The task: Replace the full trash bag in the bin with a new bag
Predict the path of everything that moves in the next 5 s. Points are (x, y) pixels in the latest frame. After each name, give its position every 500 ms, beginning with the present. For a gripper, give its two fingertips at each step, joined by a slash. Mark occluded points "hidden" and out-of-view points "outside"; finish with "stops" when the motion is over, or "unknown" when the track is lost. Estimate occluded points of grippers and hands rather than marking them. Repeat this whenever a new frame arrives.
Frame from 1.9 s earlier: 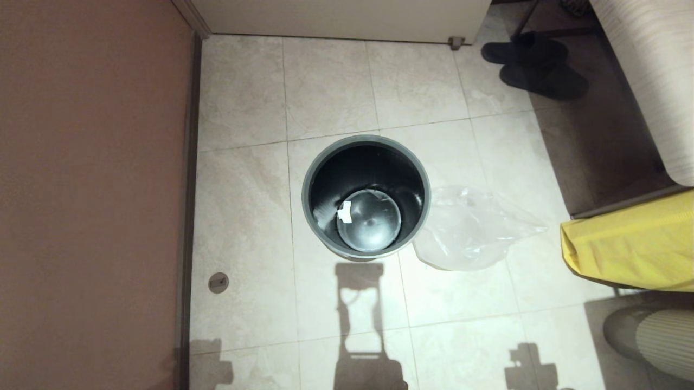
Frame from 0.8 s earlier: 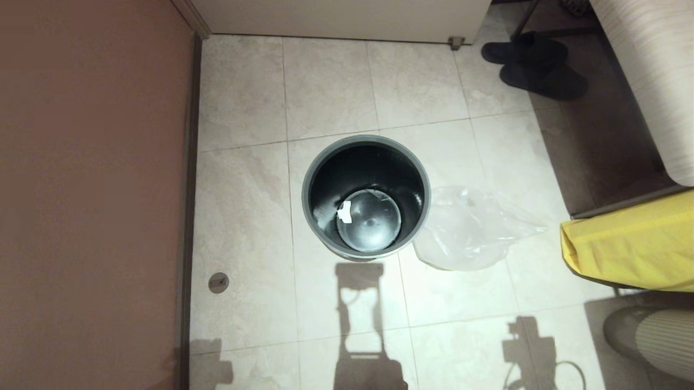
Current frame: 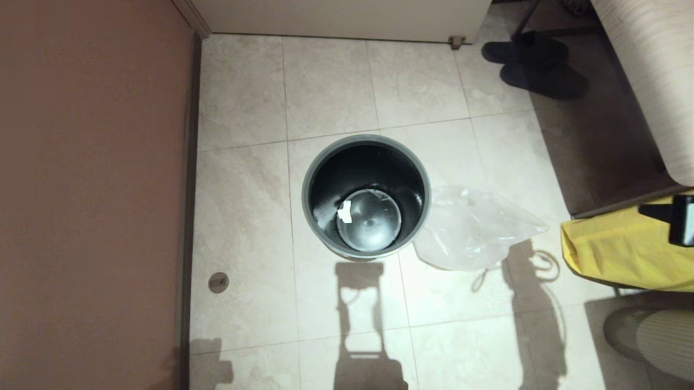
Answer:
clear plastic trash bag: (472, 227) (473, 226) (473, 226) (472, 227) (464, 230) (454, 235) (458, 231) (482, 202) (506, 173) (512, 149) (451, 149)
robot's right gripper: (641, 207)/(642, 207) (546, 195)/(547, 195) (537, 206)/(550, 209) (521, 218)/(560, 229) (495, 234)/(540, 250) (464, 236)/(506, 258) (471, 240)/(488, 249) (494, 232)/(495, 233) (520, 188)/(521, 189) (579, 111)/(580, 113) outside

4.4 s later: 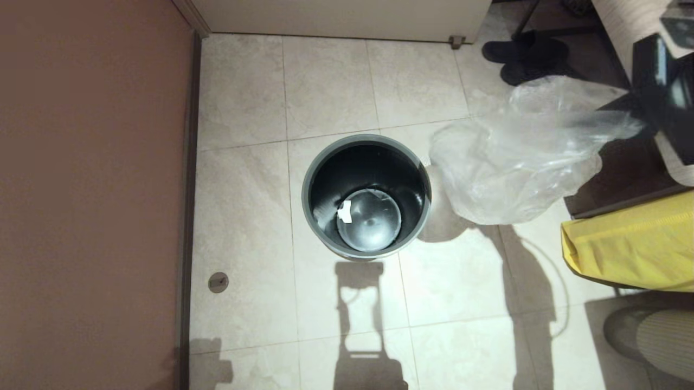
clear plastic trash bag: (525, 149) (463, 149) (402, 149) (345, 158) (324, 193) (328, 193) (335, 189) (333, 173) (333, 170) (336, 179) (346, 184)
robot's right gripper: (563, 132)/(564, 133) (626, 10)/(626, 13) (498, 8)/(498, 12) (364, 123)/(365, 125) (343, 169)/(343, 169) (355, 164)/(355, 165) (368, 158)/(369, 158) (364, 133)/(364, 133) (353, 145)/(353, 144) (358, 165)/(359, 165) (366, 183)/(373, 175)

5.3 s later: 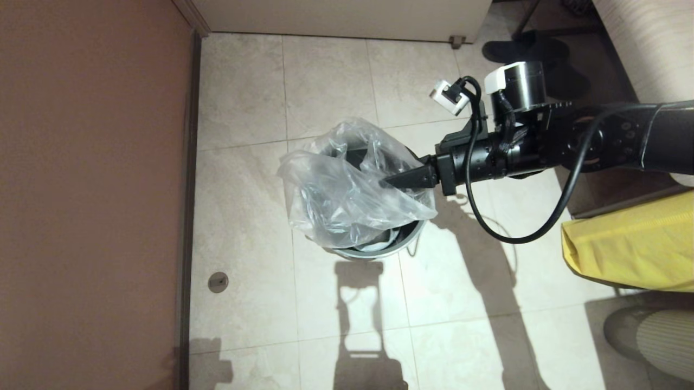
clear plastic trash bag: (355, 185) (362, 183) (369, 180) (374, 180) stops
robot's left gripper: outside outside outside outside outside outside outside outside outside outside (106, 310)/(107, 311)
robot's right gripper: (376, 182)/(386, 171) (399, 138)/(407, 132) (418, 113)/(425, 120) (405, 190)/(420, 174) (405, 186)/(433, 166) (417, 168)/(454, 158) (445, 154)/(484, 151) (465, 142)/(496, 145) (499, 146)/(500, 147) (517, 180)/(518, 180) (529, 204)/(530, 204)

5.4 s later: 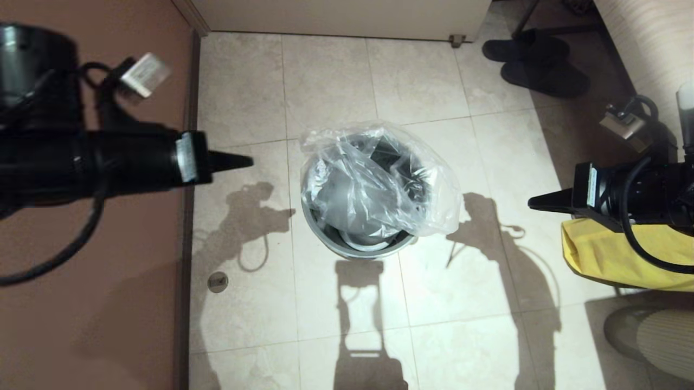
robot's left gripper: (249, 163)/(250, 163) (363, 151)/(364, 151) (374, 152)/(375, 152) (364, 167)/(384, 165) (358, 172)/(398, 167) (355, 181)/(388, 180) (361, 197)/(362, 197) (360, 183)/(361, 183) (387, 159)/(388, 159) (373, 178)/(374, 178) (358, 201)/(359, 201)
robot's right gripper: (530, 202)/(531, 202) (528, 217)/(528, 217) (518, 231)/(519, 231) (522, 244)/(522, 244) (522, 252)/(523, 252) (525, 256)/(526, 256) (526, 257)/(527, 258) (530, 263)/(531, 263) (529, 267)/(530, 268) (525, 274)/(526, 274) (520, 252)/(521, 252)

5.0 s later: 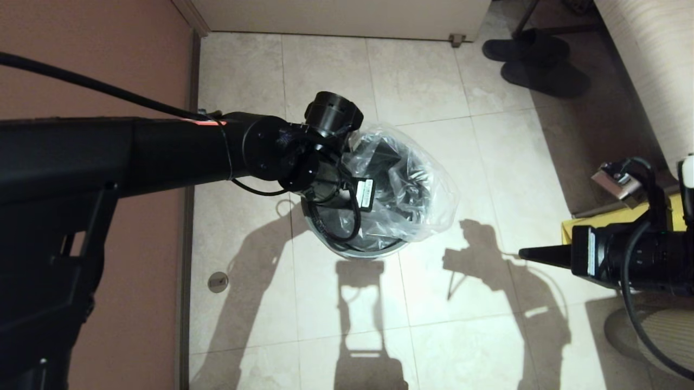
robot's left gripper: (358, 201)/(359, 201) (370, 181)/(371, 181) (385, 173)/(386, 173) (391, 189)/(392, 189) (389, 203)/(390, 203) (377, 223)/(378, 224) (367, 242)/(368, 243) (350, 216)/(351, 216) (333, 178)/(349, 180) (332, 183)/(361, 187) (348, 185)/(348, 185)
robot's right gripper: (520, 252)/(521, 252) (457, 190)/(458, 191) (440, 199)/(440, 199) (447, 207)/(447, 207) (439, 232)/(440, 232) (434, 242)/(435, 242) (435, 246)/(435, 246) (433, 247)/(434, 247) stops

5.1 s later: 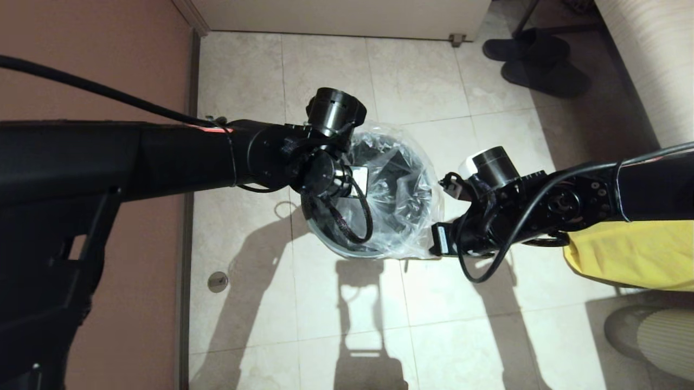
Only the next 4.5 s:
robot's left gripper: (344, 183)/(345, 184) (310, 187)/(311, 187) (270, 214)/(271, 214) (267, 216)/(269, 216) (242, 203)/(279, 203) (269, 185)/(301, 183) (293, 205)/(294, 205) (292, 221)/(293, 221) (295, 232)/(296, 232) (292, 231)/(293, 231)

